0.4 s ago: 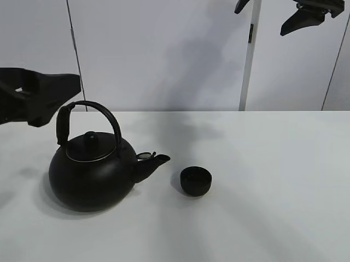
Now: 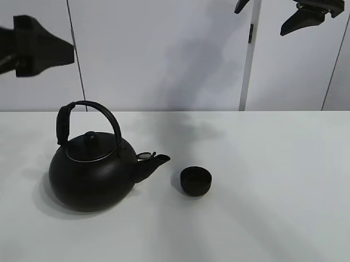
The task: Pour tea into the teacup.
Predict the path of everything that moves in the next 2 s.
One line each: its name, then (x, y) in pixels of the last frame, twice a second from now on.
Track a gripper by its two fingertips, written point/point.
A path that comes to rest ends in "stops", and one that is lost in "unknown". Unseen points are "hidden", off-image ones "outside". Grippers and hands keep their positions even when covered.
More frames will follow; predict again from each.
left gripper: (73, 56)/(72, 51) outside (36, 16)/(93, 0) (38, 34)/(97, 13) (40, 51)/(100, 26)
right gripper: (236, 13)/(282, 34) (236, 26)/(283, 49) (232, 48)/(283, 71) (228, 45)/(278, 71) (224, 43)/(273, 70)

